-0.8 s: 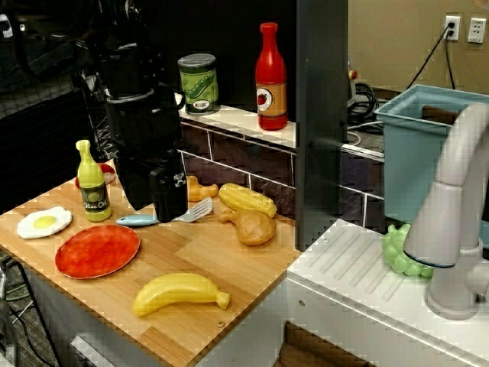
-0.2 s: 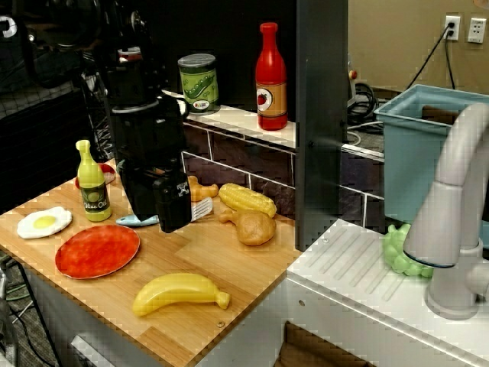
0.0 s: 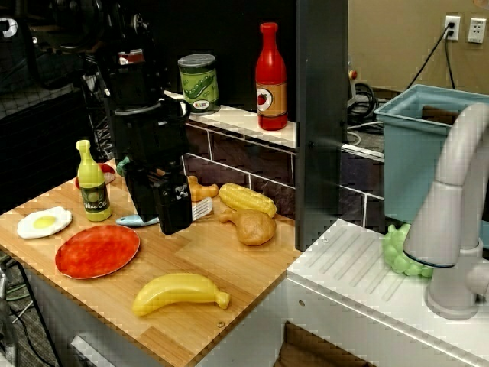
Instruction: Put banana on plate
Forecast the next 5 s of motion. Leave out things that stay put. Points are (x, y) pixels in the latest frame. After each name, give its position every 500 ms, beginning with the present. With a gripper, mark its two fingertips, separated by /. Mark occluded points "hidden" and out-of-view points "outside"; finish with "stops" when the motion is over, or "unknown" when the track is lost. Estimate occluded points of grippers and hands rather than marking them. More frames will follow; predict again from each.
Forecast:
yellow toy banana: (180, 291) (180, 291) (180, 291) (180, 291) (181, 292) (179, 290) (166, 274) (158, 252) (140, 213) (122, 182) (114, 201)
black robot gripper: (149, 218)/(176, 230) (158, 227)/(177, 242) (162, 241)/(176, 258) (158, 261)/(174, 279) (150, 279)/(167, 298) (136, 294)/(153, 310) (120, 295)/(139, 301) (108, 273)/(128, 276) (91, 235)/(112, 235) (76, 204)/(97, 202) (69, 213)/(93, 213)

